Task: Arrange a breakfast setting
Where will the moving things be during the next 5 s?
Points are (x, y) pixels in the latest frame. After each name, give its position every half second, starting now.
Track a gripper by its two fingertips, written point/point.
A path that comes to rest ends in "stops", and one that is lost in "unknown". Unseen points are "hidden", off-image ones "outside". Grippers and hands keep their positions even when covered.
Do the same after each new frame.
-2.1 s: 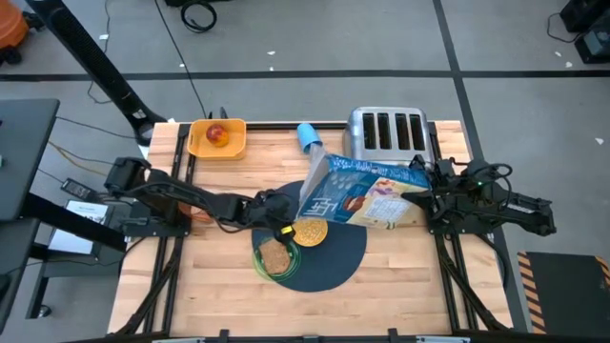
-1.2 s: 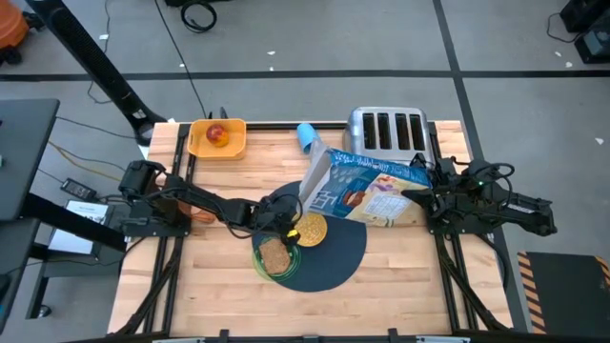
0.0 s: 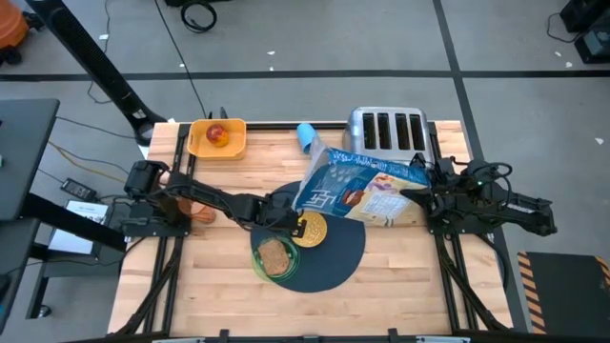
blue cereal box: (362, 187) (362, 187) (362, 185) (361, 184) (361, 184) (358, 187) (352, 191) (345, 193) (341, 193) (337, 193) (333, 194)
small yellow bowl: (309, 230) (308, 231) (296, 221) (289, 216) stops
robot's left gripper: (289, 222)/(295, 224) (293, 224)/(294, 225) (279, 214)/(280, 215) (272, 208)/(277, 209) (274, 208)/(283, 212) (257, 210)/(265, 217) (248, 192)/(256, 200) stops
robot's right gripper: (399, 189)/(393, 173) (399, 189)/(393, 172) (399, 188)/(393, 171) (398, 189)/(393, 172) (398, 186)/(393, 169) (395, 191)/(390, 174) (385, 191)/(381, 174) (377, 193)/(372, 175) (373, 193)/(368, 176) (369, 193)/(365, 175) (364, 193)/(359, 176)

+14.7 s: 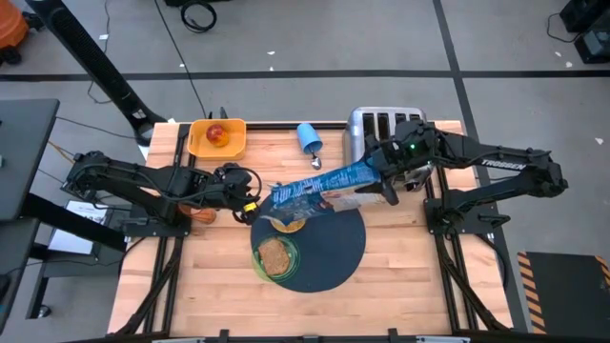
robot's left gripper: (252, 189)/(260, 198) (252, 189)/(260, 198) (253, 189)/(261, 198) (253, 190)/(261, 198) (253, 190)/(261, 198) (253, 190)/(261, 198) (253, 190)/(261, 198) (253, 190)/(260, 198) (253, 188)/(261, 197) (249, 182)/(257, 190) (247, 176)/(254, 184)

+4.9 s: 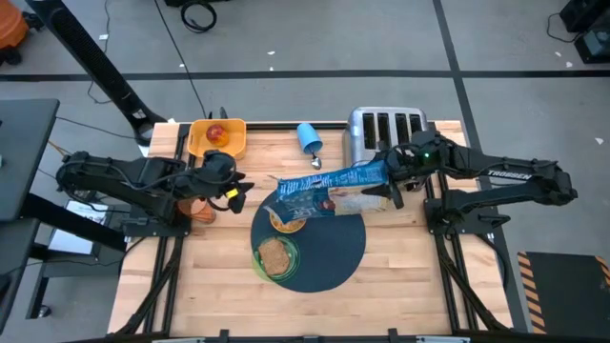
blue cereal box: (330, 191) (335, 193) (339, 195) (341, 194) (348, 186) (363, 162) (372, 146) (372, 141) (370, 137) (364, 138) (357, 139)
robot's left gripper: (247, 176)/(254, 184) (247, 175)/(255, 183) (248, 173)/(256, 180) (249, 173)/(256, 180) (253, 171)/(260, 179) (256, 156)/(261, 167) (270, 148)/(276, 161) (318, 150)/(324, 172) (331, 139)/(333, 162) (329, 141)/(330, 161) (327, 144)/(327, 150)
robot's right gripper: (359, 192)/(355, 174) (367, 195)/(363, 177) (370, 195)/(365, 178) (372, 194)/(368, 177) (381, 191)/(376, 173) (396, 180)/(390, 162) (422, 160)/(415, 141) (420, 161)/(414, 142) (414, 161)/(408, 141) (404, 158)/(400, 139) (399, 156)/(396, 135)

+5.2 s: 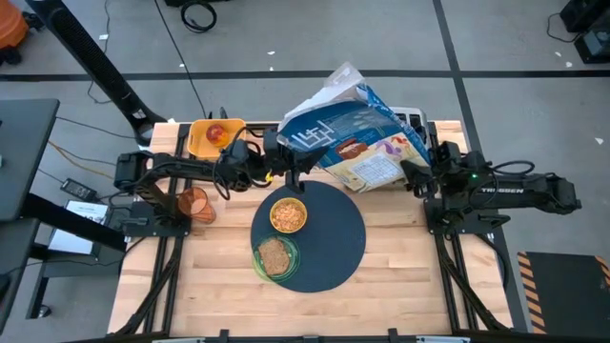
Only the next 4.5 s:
blue cereal box: (355, 139) (350, 139) (326, 153) (297, 203) (258, 260) (210, 286) (197, 294) (194, 298) stops
robot's left gripper: (327, 143)/(327, 150) (322, 141)/(322, 147) (301, 146)/(301, 153) (290, 203)/(286, 210) (240, 244)/(235, 251) (191, 269)/(184, 274) (193, 275)/(187, 280) (186, 278)/(180, 283) (189, 274)/(177, 283) (183, 263)/(161, 277)
robot's right gripper: (397, 157)/(394, 136) (394, 168)/(390, 140) (392, 187)/(388, 162) (392, 179)/(389, 156) (350, 178)/(352, 150) (305, 200)/(314, 171) (287, 213)/(300, 186) (288, 213)/(302, 185) stops

